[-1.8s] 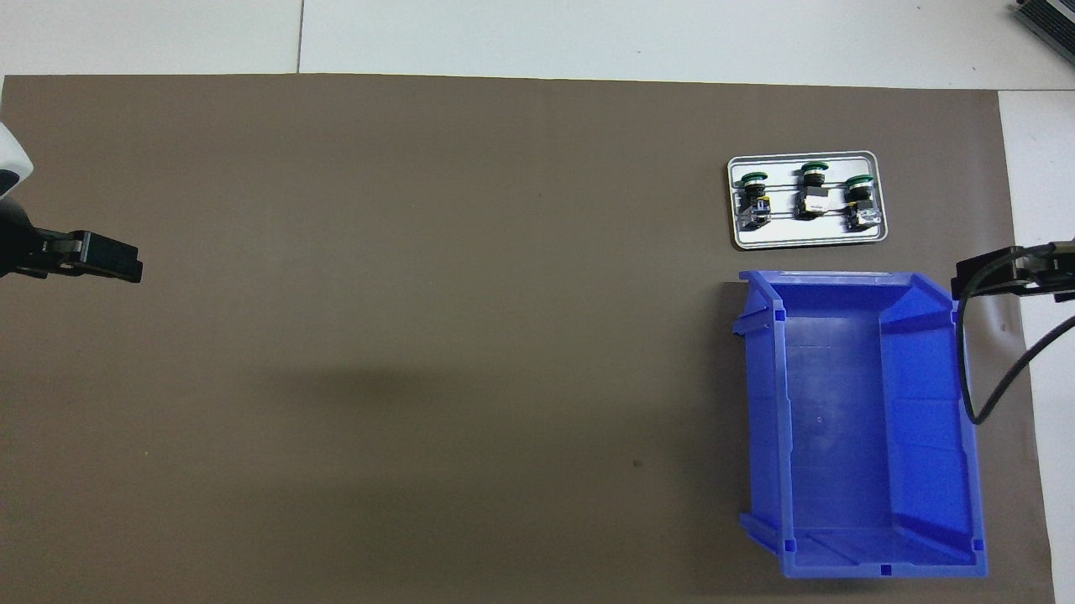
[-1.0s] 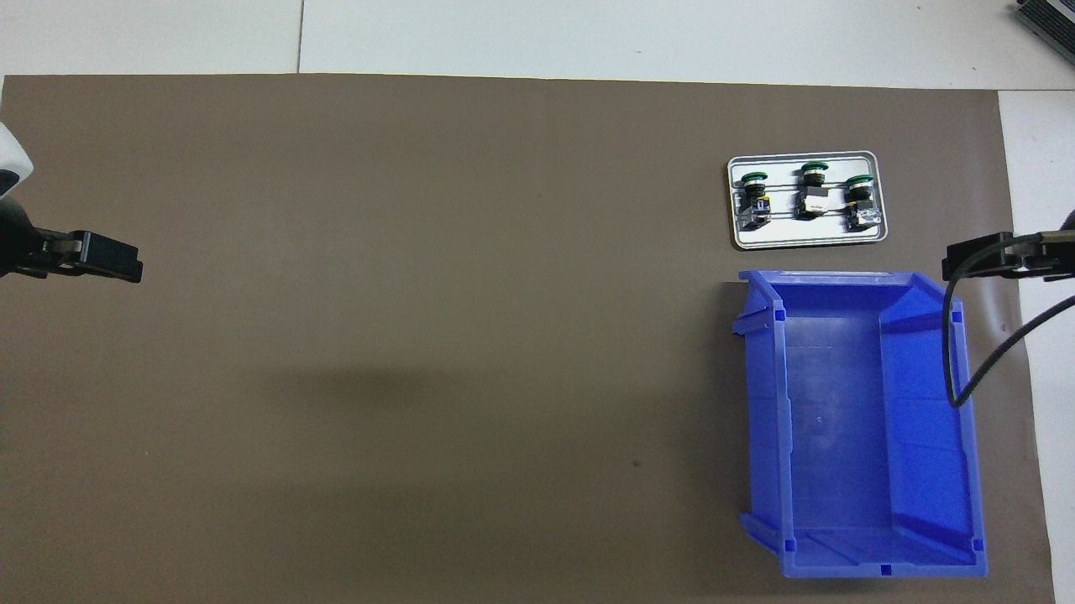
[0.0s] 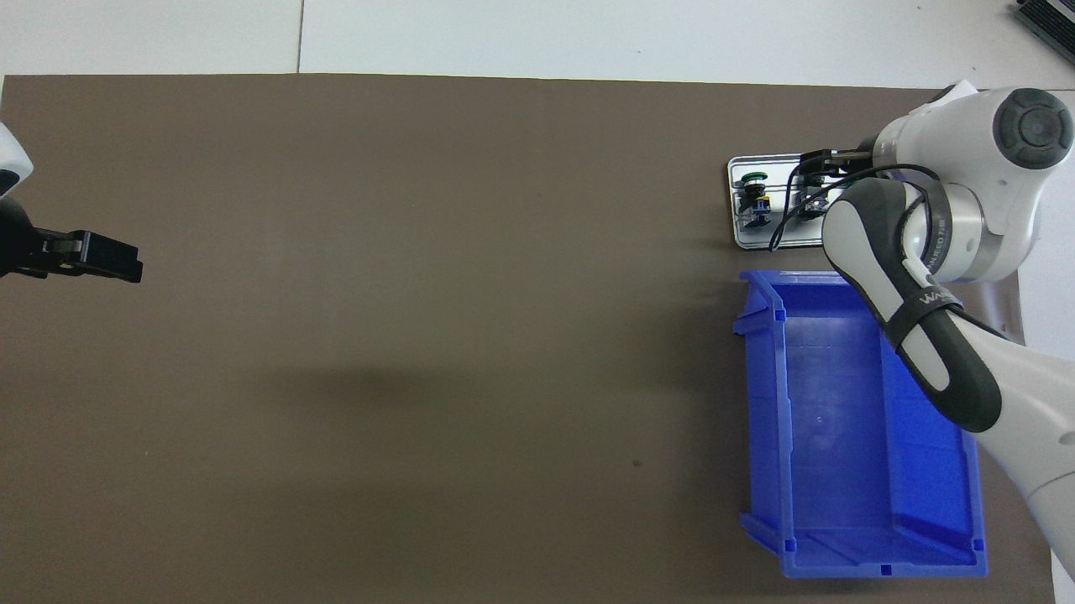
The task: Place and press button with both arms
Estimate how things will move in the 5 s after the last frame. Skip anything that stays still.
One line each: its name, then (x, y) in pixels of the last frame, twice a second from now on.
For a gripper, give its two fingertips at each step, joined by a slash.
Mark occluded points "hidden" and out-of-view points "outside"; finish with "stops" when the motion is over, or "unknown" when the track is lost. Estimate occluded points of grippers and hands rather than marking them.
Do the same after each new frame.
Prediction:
green push button: (813, 188) (813, 188) (814, 187) (823, 178) (857, 144) hidden hidden (476, 309) (466, 334) (464, 346) hidden
robot's left gripper: (129, 270)/(39, 267) (129, 270)/(39, 267) (129, 270)/(39, 267) (129, 270)/(39, 267) (129, 270)/(39, 267) (129, 270)/(39, 267) (129, 270)/(39, 267) (129, 270)/(39, 267) (151, 271)/(62, 264) (222, 253)/(134, 236) (306, 265)/(234, 227)
robot's right gripper: (866, 171)/(806, 169) (844, 188)/(790, 184) (835, 197)/(788, 193) (824, 191)/(800, 189) (852, 157)/(828, 144) (769, 192)/(753, 166) (564, 273)/(560, 243) (469, 322)/(466, 296) (460, 350)/(457, 325) (461, 370)/(455, 322) (489, 344)/(471, 283)

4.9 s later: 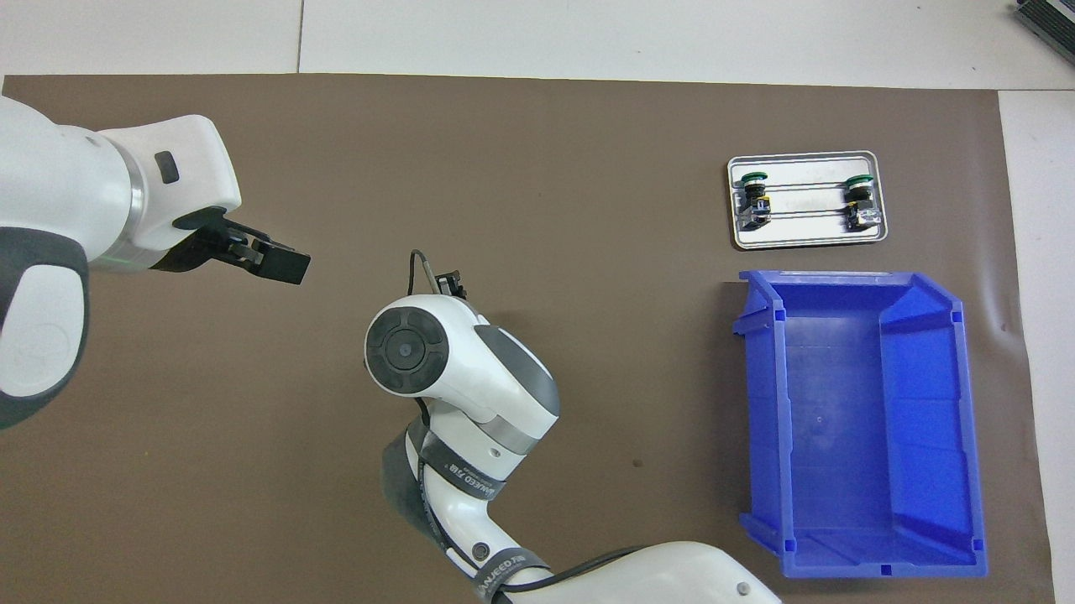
robot's left gripper: (296, 259)/(220, 227) (356, 284)/(306, 228) (468, 302)/(441, 239) (476, 328)/(461, 267) (471, 356)/(459, 295) (476, 370)/(466, 311) (486, 373)/(476, 316) (487, 369)/(478, 320) (489, 356)/(483, 325) (488, 353)/(483, 327) (481, 346)/(476, 320)
robot's right gripper: (471, 359)/(458, 300) (625, 319)/(583, 262) (838, 262)/(768, 221) (975, 280)/(893, 251) (1062, 283)/(976, 256) (1034, 280)/(944, 263) (1050, 269)/(958, 259) stops

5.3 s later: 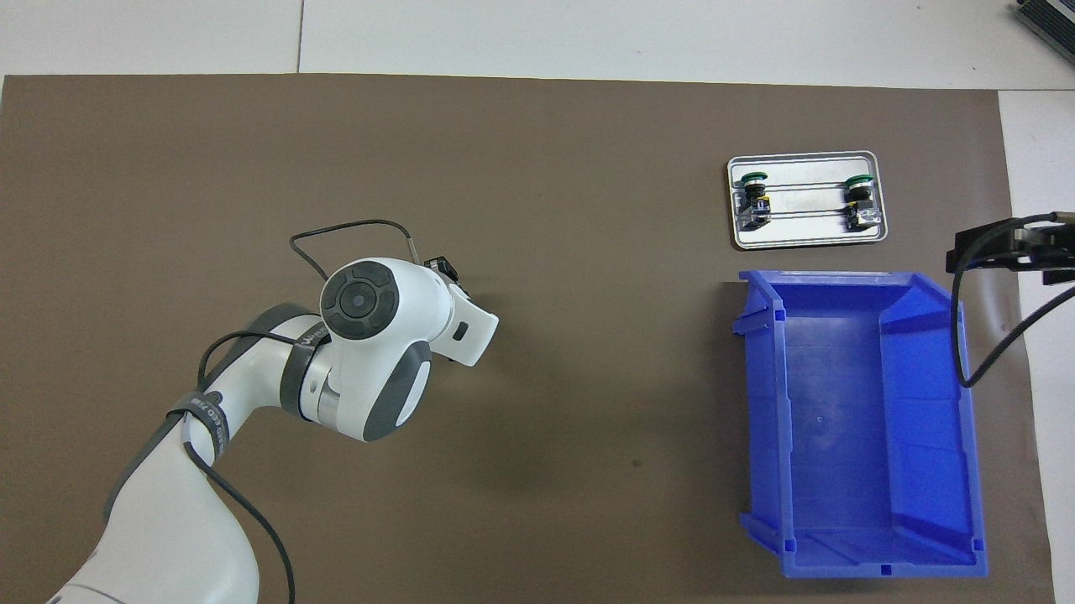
green push button: hidden (441, 284) (404, 259) (396, 266) (405, 294) (427, 315) (455, 319) (471, 331) (474, 352) (473, 361) (469, 365)
robot's left gripper: (471, 323)/(464, 297) (455, 284)/(443, 260) (420, 269)/(409, 244) (400, 272)/(392, 246) (419, 306)/(412, 279) (439, 325)/(431, 299) (469, 322)/(460, 297) (485, 340)/(476, 315) (488, 361)/(480, 335) (487, 371)/(481, 344) (482, 374)/(476, 347)
robot's right gripper: (1044, 273)/(954, 262) (1041, 275)/(951, 264) (1040, 276)/(950, 265) (1040, 276)/(950, 265) (1071, 283)/(974, 273) (1064, 282)/(969, 273) stops

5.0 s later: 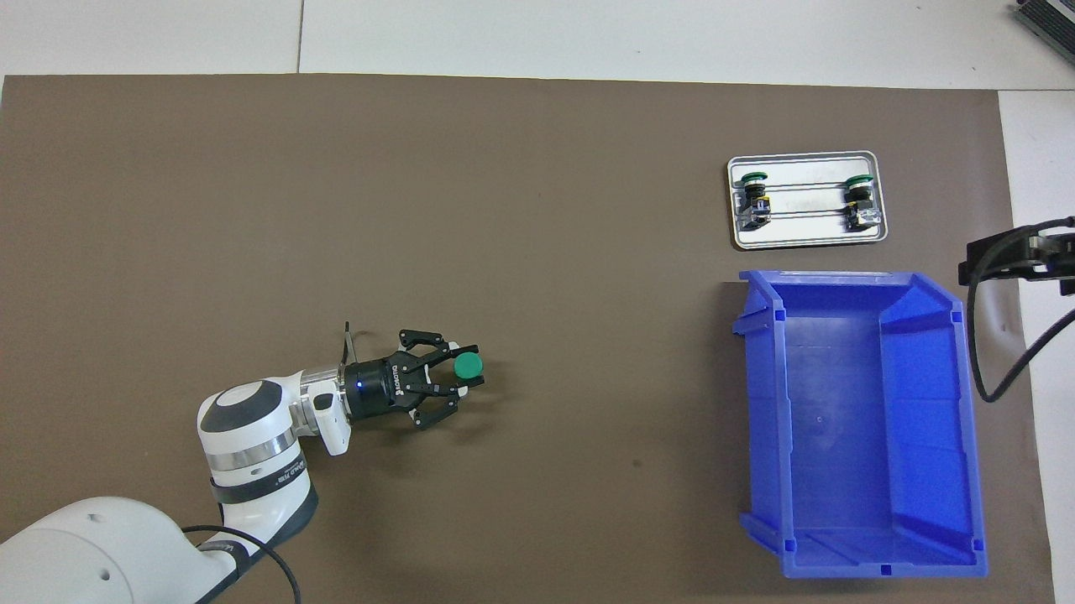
robot's left gripper: (482, 374)/(476, 347) (481, 374)/(475, 347) (479, 382)/(470, 339) (477, 384)/(466, 333) (480, 330)/(469, 280) (450, 264)/(447, 218) (401, 251)/(387, 210) (296, 267)/(248, 229) (221, 273)/(137, 257) (137, 306)/(37, 307) (136, 303)/(35, 307)

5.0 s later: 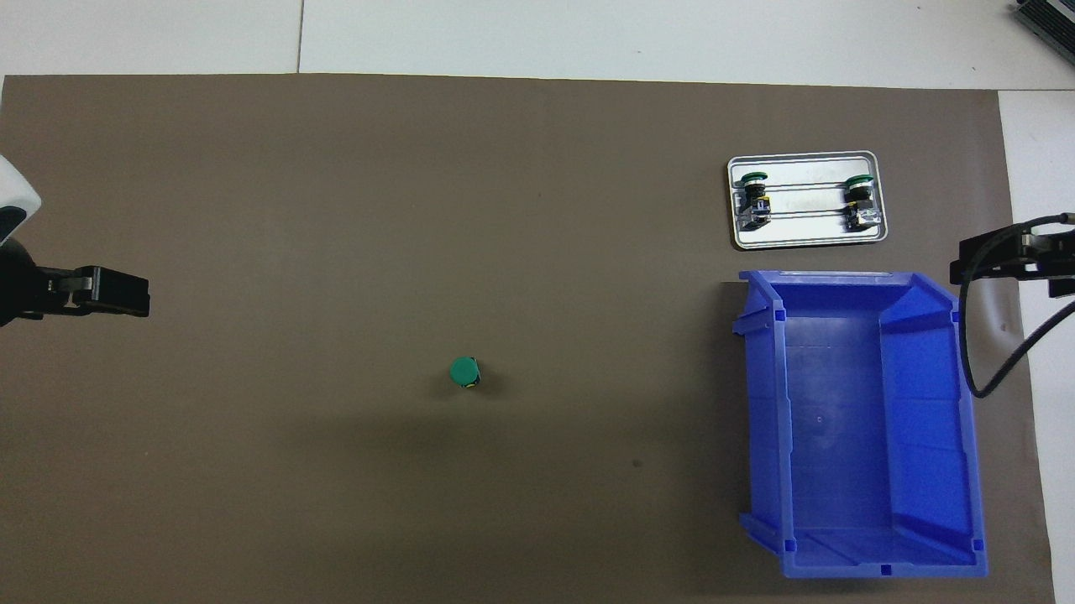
robot's left gripper: (136, 304)/(35, 307) (143, 292)/(42, 295) (177, 294)/(83, 290) (217, 307)/(155, 299) (355, 305)/(344, 304) (427, 304)/(421, 304) (452, 336)/(449, 336) (456, 348)/(455, 348) (456, 348)/(455, 348) (458, 347)/(456, 347) (458, 330)/(449, 330)

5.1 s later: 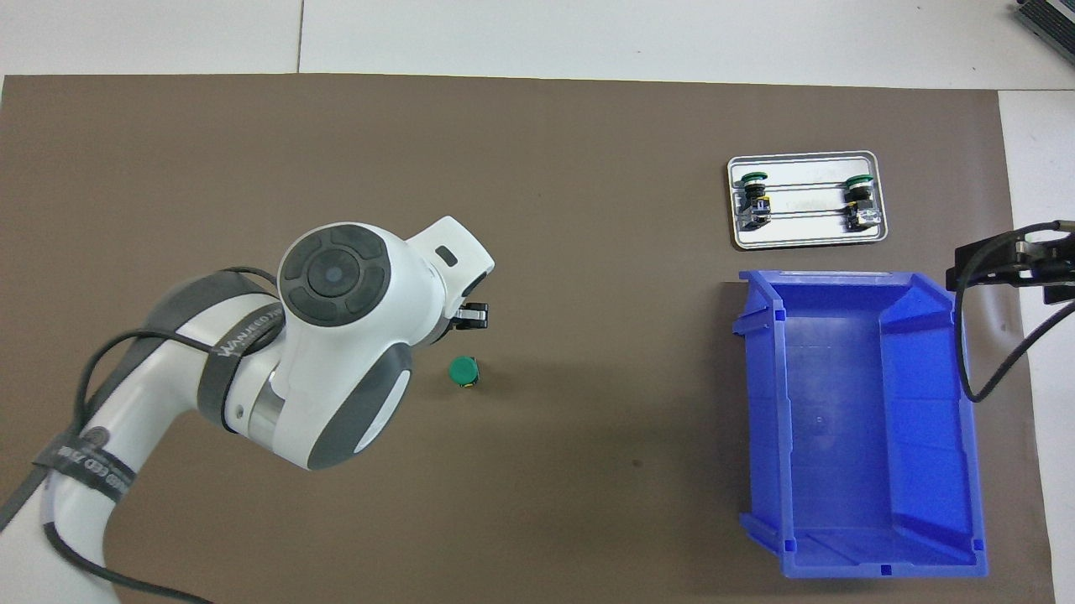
robot's left gripper: (449, 318)/(438, 318) (262, 258)/(248, 258) (151, 266)/(114, 263) (162, 269)/(74, 261) (159, 276)/(71, 269) stops
robot's right gripper: (1045, 293)/(953, 281) (1012, 267)/(923, 257) (768, 251)/(690, 247) (529, 291)/(459, 283) (486, 329)/(420, 337) (487, 347)/(428, 360) (492, 374)/(435, 388) (487, 370)/(434, 383) (474, 365)/(453, 371) (504, 330)/(482, 334) (665, 263)/(638, 264)

